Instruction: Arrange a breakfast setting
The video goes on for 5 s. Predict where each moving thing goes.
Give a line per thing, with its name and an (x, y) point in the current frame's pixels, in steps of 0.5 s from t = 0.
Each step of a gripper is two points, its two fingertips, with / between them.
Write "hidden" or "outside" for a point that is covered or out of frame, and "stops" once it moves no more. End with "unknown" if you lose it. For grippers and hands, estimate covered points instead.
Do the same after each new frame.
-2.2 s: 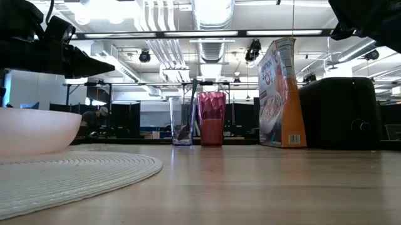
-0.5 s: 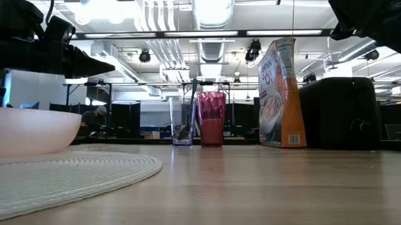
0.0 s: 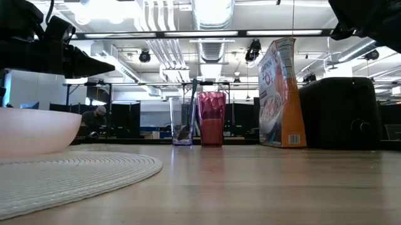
white bowl: (22, 132) (22, 132) (22, 132) (22, 132) (22, 132) (22, 132) (22, 132) (22, 132) (22, 132) (22, 132) (33, 131)
robot's left gripper: (115, 69)/(114, 69) (115, 69)/(114, 69) (115, 69)/(114, 68) (113, 42)/(113, 38) (123, 49)/(124, 46) (136, 74)/(138, 72) (140, 84)/(143, 80) (123, 98)/(124, 93) (85, 103)/(86, 100) (50, 105)/(54, 106) (50, 125)/(53, 128)

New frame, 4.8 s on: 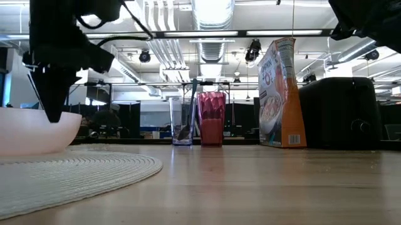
white bowl: (22, 132) (51, 131) (81, 129) (104, 129) (109, 131) stops
robot's left gripper: (52, 120)/(55, 123) (59, 129)/(59, 129) (91, 128)/(91, 128) (116, 128)/(116, 128) (117, 127)/(117, 128) (121, 98)/(126, 97) (17, 105)/(26, 99) outside outside outside outside

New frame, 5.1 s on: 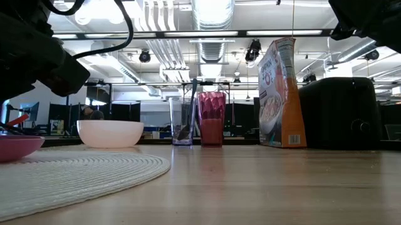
pink plate: (9, 148) (43, 135) (82, 123) (112, 109) (105, 117) (79, 133) (70, 140) (76, 143) stops
round white woven placemat: (49, 176) (51, 174) (51, 174) (51, 174) (51, 174) (51, 174) (51, 174) (51, 174) (51, 174) (51, 174) (60, 179)
robot's left gripper: outside (28, 122)/(28, 122) (85, 106)/(85, 106) (104, 92)/(104, 92) (93, 110)/(93, 110) (58, 130)/(58, 130) (58, 134)/(57, 134) (67, 127)/(65, 129) (61, 102)/(60, 101) outside outside

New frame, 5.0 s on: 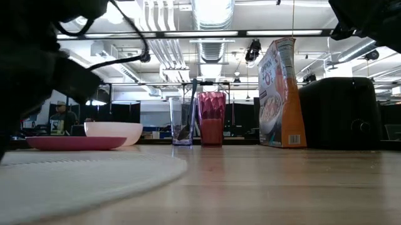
round white woven placemat: (60, 179) (88, 181) (118, 173) (118, 173) (121, 172) (139, 171) (172, 164) (192, 160) (201, 159) stops
robot's left gripper: outside (76, 166)/(75, 165) (151, 149)/(151, 148) (136, 151)/(135, 150) (118, 154)/(117, 153) (141, 163)/(140, 162) (167, 164)/(167, 163) (183, 158)/(184, 157) (192, 154)/(192, 153) (196, 138)/(197, 137) (140, 132)/(142, 132)

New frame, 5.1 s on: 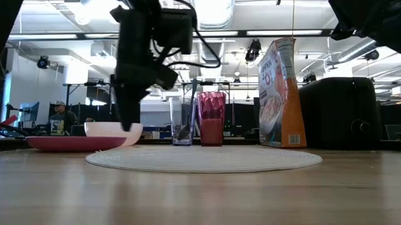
pink plate: (76, 143) (76, 143) (76, 143) (98, 136) (163, 116) (216, 123) (243, 127) (251, 126) (255, 138) (256, 147) (256, 147)
robot's left gripper: (124, 129)/(126, 131) (91, 133)/(94, 138) (81, 150)/(82, 153) (108, 136)/(108, 136) (158, 105)/(158, 105) (208, 116)/(208, 116) (227, 119)/(227, 119) (234, 119)/(234, 119) (233, 119)/(231, 119) (176, 102)/(172, 102) (133, 109)/(135, 112)

